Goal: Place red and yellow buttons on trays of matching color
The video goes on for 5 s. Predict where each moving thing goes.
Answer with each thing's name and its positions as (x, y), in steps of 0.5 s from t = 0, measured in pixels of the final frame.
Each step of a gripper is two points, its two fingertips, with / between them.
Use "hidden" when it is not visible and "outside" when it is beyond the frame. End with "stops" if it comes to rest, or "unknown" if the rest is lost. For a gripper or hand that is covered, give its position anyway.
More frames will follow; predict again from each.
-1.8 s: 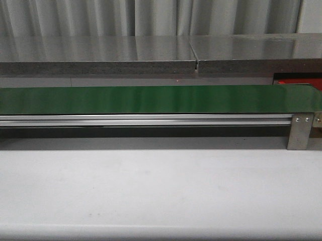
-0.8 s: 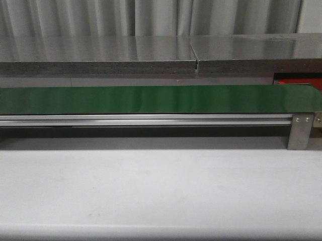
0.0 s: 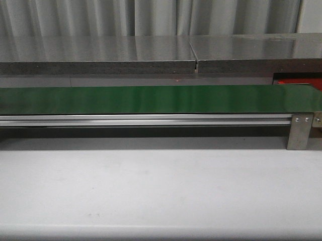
red push button: hidden hidden hidden (2, 90) (7, 85) (17, 84) (31, 84) (44, 84) (58, 84) (73, 84) (88, 84)

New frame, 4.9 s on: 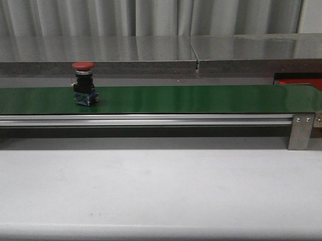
red push button: (85, 84) (100, 84) (114, 83) (129, 83) (144, 83) (158, 83) (173, 83) (187, 83) (202, 83) (217, 83) (233, 82)
yellow push button: hidden hidden hidden hidden hidden (2, 95) (7, 85) (18, 85) (32, 85) (47, 85) (62, 84)
robot's right gripper: outside outside outside outside outside outside outside outside outside (306, 19)/outside (262, 43)/(295, 48)

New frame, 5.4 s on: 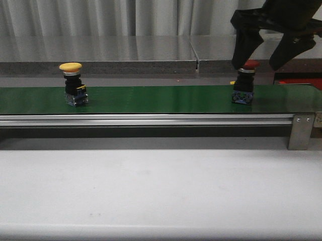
red push button: (245, 82) (261, 78) hidden hidden hidden hidden hidden hidden hidden hidden hidden
yellow push button: (74, 84) (89, 84) (104, 84) (120, 84) (135, 84) (149, 84) (164, 84) (180, 84) (196, 83) (212, 83) (229, 82)
robot's right gripper: (237, 62)/(266, 66) (242, 79)/(258, 80) outside outside outside outside outside outside (258, 64)/(287, 64) (214, 62)/(239, 64) (211, 79)/(225, 80)

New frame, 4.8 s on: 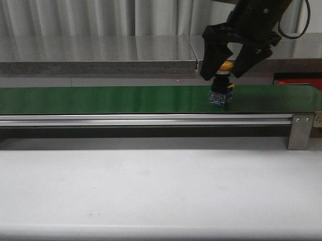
yellow push button: (222, 83) (239, 81) hidden hidden hidden hidden hidden hidden hidden hidden hidden
robot's right gripper: (206, 72)/(231, 73) (222, 76)/(236, 76) outside outside outside outside outside outside stops

